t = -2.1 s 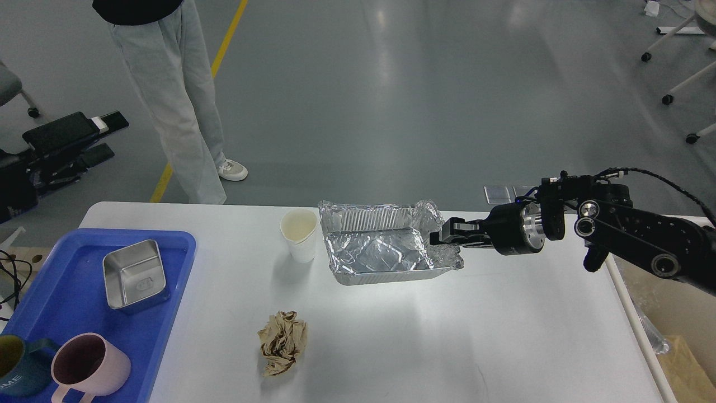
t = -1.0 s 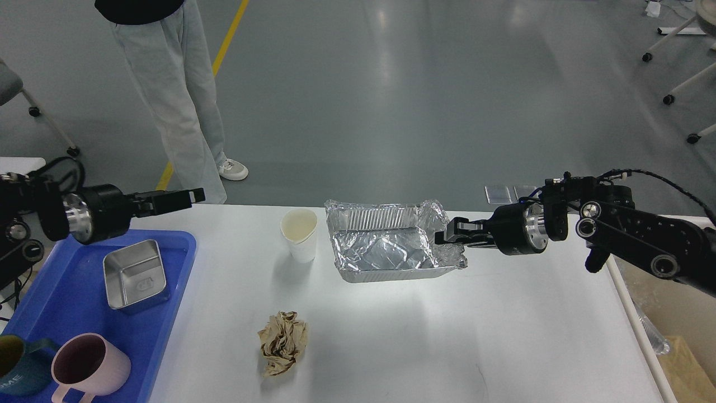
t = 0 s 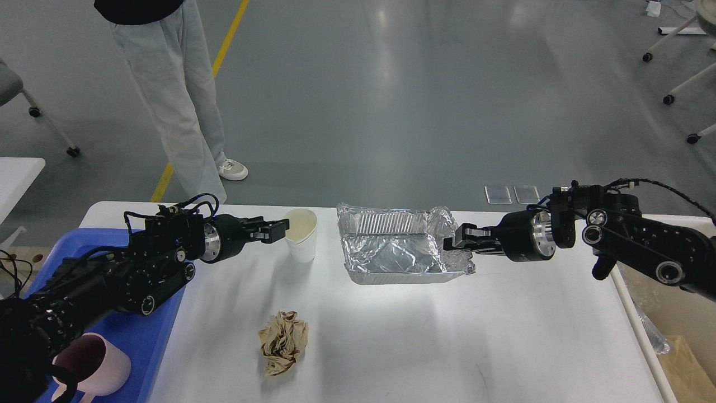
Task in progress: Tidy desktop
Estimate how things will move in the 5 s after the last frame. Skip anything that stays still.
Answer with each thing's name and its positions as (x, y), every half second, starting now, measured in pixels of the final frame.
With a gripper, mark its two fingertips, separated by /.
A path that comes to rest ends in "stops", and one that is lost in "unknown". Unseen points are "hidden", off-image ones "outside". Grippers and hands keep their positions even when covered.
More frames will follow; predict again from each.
aluminium foil tray: (402, 244) (409, 242) (413, 242) (412, 243) (411, 242) (417, 240) (420, 239) (421, 240) (422, 237) (431, 232) (433, 234)
white paper cup: (300, 235) (304, 237) (307, 226) (311, 163) (396, 123) (433, 175) (435, 209) (443, 231) (448, 229) (457, 223) (460, 221)
robot's left gripper: (286, 220)/(266, 218) (293, 222)/(283, 221) (294, 223)/(294, 223) (290, 134)/(290, 134) (399, 105)/(398, 105) (429, 153)/(427, 152) (432, 191)/(430, 190) (443, 213)/(428, 205) (469, 181)/(429, 165) outside/(334, 33) (246, 32)/(239, 68)
robot's right gripper: (441, 242)/(441, 242) (448, 242)/(448, 242) (452, 241)/(452, 241) (449, 242)/(449, 242) (450, 241)/(450, 241) (456, 239)/(456, 239) (458, 237)/(458, 237) (458, 236)/(458, 236) (460, 234)/(460, 234) (469, 230)/(469, 230) (471, 235)/(471, 235)

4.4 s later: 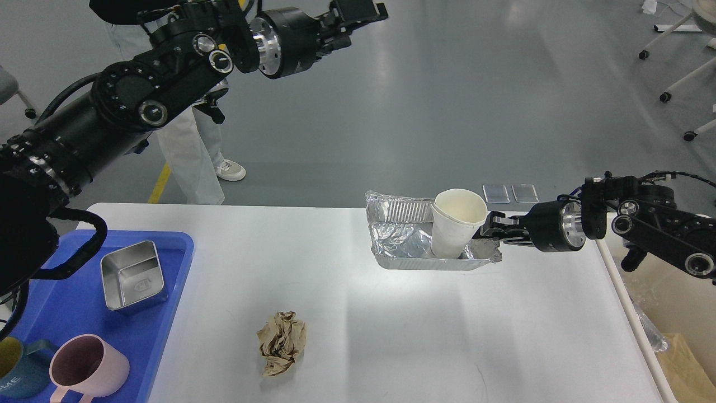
robot's left gripper: (374, 4)/(343, 33) (254, 22)/(245, 58) (231, 149)/(207, 165) (170, 194)/(136, 196) (111, 173)/(74, 175) (111, 168)/(75, 171) (249, 268)/(216, 265) (259, 317)/(226, 313) (288, 336)/(258, 328) (271, 348)/(271, 348) (267, 343)/(267, 343)

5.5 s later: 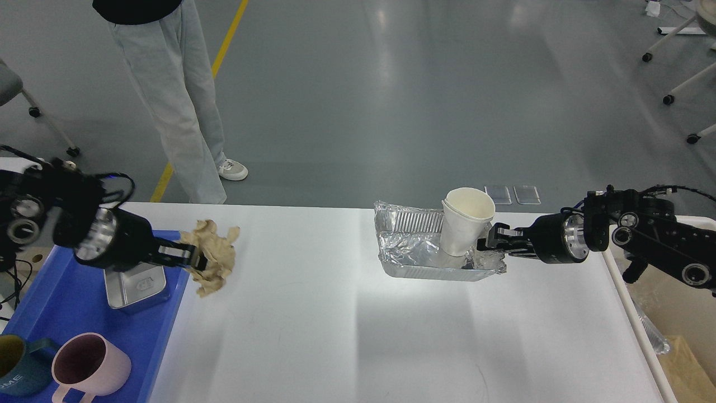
aluminium foil tray: (437, 242) (436, 240) (436, 238) (433, 238) (431, 233) (436, 229) (480, 212) (591, 225) (678, 279) (693, 318) (662, 310)
white paper cup: (465, 221) (466, 219) (464, 217) (461, 216) (459, 210) (468, 207) (509, 199) (623, 221) (706, 287) (711, 331) hidden
crumpled brown paper: (209, 255) (172, 141) (233, 106) (358, 177) (395, 213) (410, 214) (455, 200) (570, 206) (665, 257) (687, 298) hidden
robot's left gripper: (201, 257)/(201, 257) (130, 118)/(130, 118) (239, 117)/(239, 117) (355, 185)/(355, 185) (392, 219)/(381, 219) (404, 203)/(374, 204) (397, 160)/(367, 166) (329, 97)/(305, 115) (251, 94)/(239, 122) (214, 88)/(206, 119) (186, 72)/(182, 113)
robot's right gripper: (474, 243)/(474, 243) (473, 241)/(473, 241) (473, 239)/(473, 239) (468, 238)/(468, 238) (466, 233)/(466, 233) (470, 231)/(470, 231) (523, 213)/(523, 213) (645, 244)/(645, 244) outside outside outside

